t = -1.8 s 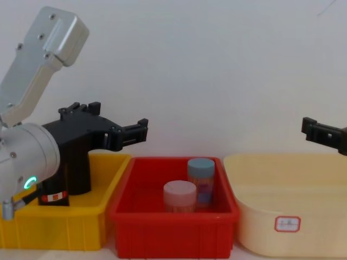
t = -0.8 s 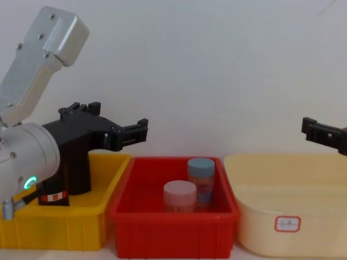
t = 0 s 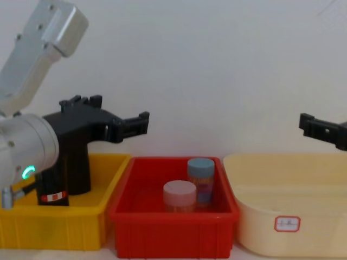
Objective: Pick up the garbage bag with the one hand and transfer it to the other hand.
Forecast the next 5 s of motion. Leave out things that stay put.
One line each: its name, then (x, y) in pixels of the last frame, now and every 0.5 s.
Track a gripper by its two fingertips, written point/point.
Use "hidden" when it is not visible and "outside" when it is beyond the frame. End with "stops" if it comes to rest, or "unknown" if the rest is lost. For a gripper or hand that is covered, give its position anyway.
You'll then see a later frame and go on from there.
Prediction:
left gripper: (145, 122)/(97, 104) (126, 63)/(78, 49) (57, 65)/(14, 53) (13, 94)/(0, 80) (5, 113)/(0, 99) (15, 127)/(0, 114) (32, 146)/(1, 139) (48, 158)/(19, 149) (68, 160)/(43, 151) (76, 160)/(56, 152) (83, 160)/(69, 153)
right gripper: (304, 123)/(346, 109) (275, 85)/(326, 78) (245, 89)/(267, 87) (216, 104)/(224, 104) (196, 119)/(202, 119) (183, 136)/(188, 135) (169, 151)/(175, 148) (158, 156)/(164, 153) (156, 157)/(162, 154) (159, 162)/(165, 159) (162, 167)/(168, 164)

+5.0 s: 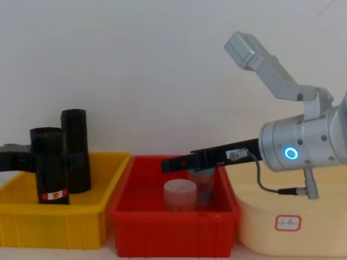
black garbage bag roll with red label: (52, 181) (52, 181) (52, 181) (52, 181) (52, 181) (50, 180) (49, 180) (49, 180) (52, 165) (67, 104) (107, 81)
toothpick jar with pink lid: (180, 209) (180, 209) (180, 209) (180, 209) (180, 208) (181, 208) (181, 206) (188, 188) (230, 134) (298, 113) (310, 143)
left gripper: (83, 160)/(69, 153) (81, 159)/(69, 153) (80, 158)/(69, 152) (79, 158)/(68, 152) (79, 158)/(68, 152) (75, 157)/(69, 153) (72, 157)/(69, 153) (71, 157)/(68, 153) (72, 141)/(69, 137) (86, 77)/(82, 76) (125, 52)/(123, 52)
right gripper: (162, 167)/(168, 164) (161, 176)/(167, 172) (161, 186)/(167, 181) (159, 193)/(166, 188) (160, 194)/(165, 189) (162, 194)/(165, 190) (162, 191)/(165, 187) (169, 171)/(172, 168) (213, 117)/(216, 115) (281, 93)/(286, 91) (296, 111)/(301, 109)

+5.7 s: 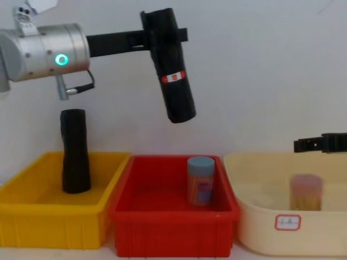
black garbage bag roll with red label: (170, 66) (196, 78) (223, 91) (235, 97) (236, 98) (232, 100) (228, 100) stops
left gripper: (185, 34)/(187, 36) (212, 47)/(215, 48) (239, 59)/(242, 61) (251, 65)/(254, 66) (251, 66)/(255, 67) (248, 67)/(252, 68) (246, 66)/(249, 67) stops
right gripper: (295, 147)/(302, 144) (285, 138)/(291, 136) (275, 129)/(280, 127) (245, 119)/(251, 119) (222, 110)/(221, 110) (214, 104)/(208, 105) (208, 111)/(202, 110) (206, 119)/(201, 118) (207, 121)/(201, 120) (207, 123)/(202, 122) (208, 124)/(204, 122)

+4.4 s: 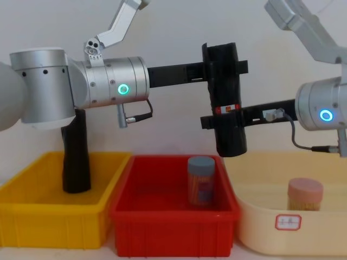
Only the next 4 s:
black garbage bag roll with red label: (226, 100) (226, 100) (226, 100) (241, 95) (261, 89) (310, 93) (295, 154) (279, 183) (273, 194)
left gripper: (244, 66)/(247, 67) (245, 66)/(248, 67) (246, 67)/(249, 68) (251, 66)/(251, 68) (255, 66)/(252, 68) stops
right gripper: (207, 123)/(201, 122) (208, 123)/(203, 122) (209, 124)/(205, 122) (224, 119)/(221, 117) (246, 112)/(242, 111) (289, 106)/(291, 105) (304, 105)/(309, 103) (309, 105)/(314, 103) (311, 105)/(316, 103)

